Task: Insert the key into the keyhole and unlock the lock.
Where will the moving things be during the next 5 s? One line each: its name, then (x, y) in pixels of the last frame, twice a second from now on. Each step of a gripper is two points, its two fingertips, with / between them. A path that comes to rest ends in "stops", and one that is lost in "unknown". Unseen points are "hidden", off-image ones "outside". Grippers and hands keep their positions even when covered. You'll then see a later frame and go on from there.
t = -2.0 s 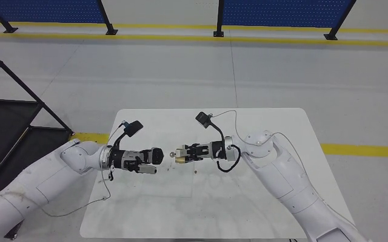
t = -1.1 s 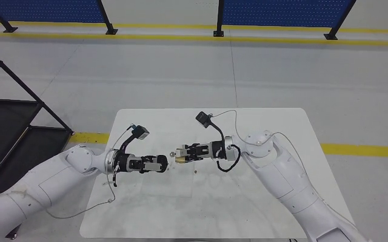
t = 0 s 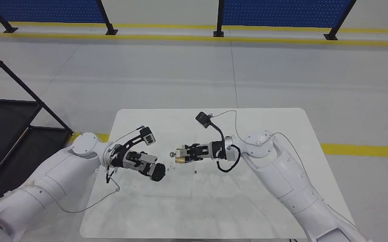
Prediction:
robot's left gripper: (165, 175)/(155, 158) (172, 163)/(160, 149) (173, 158)/(164, 146) (174, 164)/(165, 154) (178, 159)/(176, 157) (179, 158)/(178, 156) (180, 156)/(180, 156) (182, 156)/(182, 156) (181, 156)/(181, 156) stops

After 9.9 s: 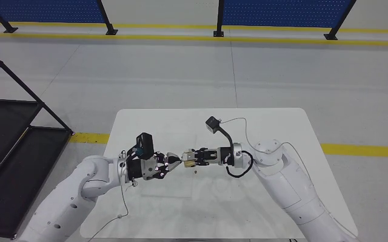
brass padlock: (191, 160) (191, 160) (191, 160) (191, 160) (191, 160) (191, 160) (191, 160) (191, 160) (192, 160) (199, 158) (206, 159)
small silver key: (181, 161) (181, 162) (181, 162) (181, 162) (181, 162) (181, 162) (181, 162) (181, 162) (183, 161) (190, 158) (198, 158)
robot's left gripper: (182, 160)/(182, 161) (181, 162)/(182, 162) (181, 161)/(181, 161) (182, 161)/(182, 162) (182, 161)/(182, 161) (175, 150)/(181, 168) (140, 134)/(155, 168) stops
robot's right gripper: (182, 158)/(182, 158) (182, 158)/(182, 158) (182, 158)/(182, 158) (182, 158)/(182, 158) (182, 158)/(182, 158) (182, 158)/(182, 158) (182, 158)/(182, 158) (182, 158)/(182, 158) (182, 158)/(182, 158) (185, 155)/(185, 155) (198, 156)/(199, 156)

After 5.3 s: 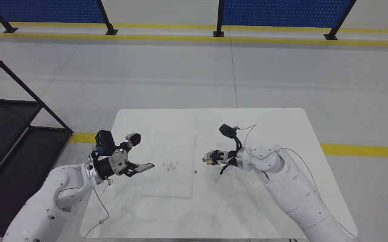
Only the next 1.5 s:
brass padlock: (212, 160) (215, 162) (207, 163) (201, 163)
small silver key: (205, 160) (210, 162) (203, 159) (198, 156)
robot's right gripper: (205, 157)/(205, 157) (210, 159)/(210, 159) (210, 156)/(215, 157) (203, 150)/(228, 154)

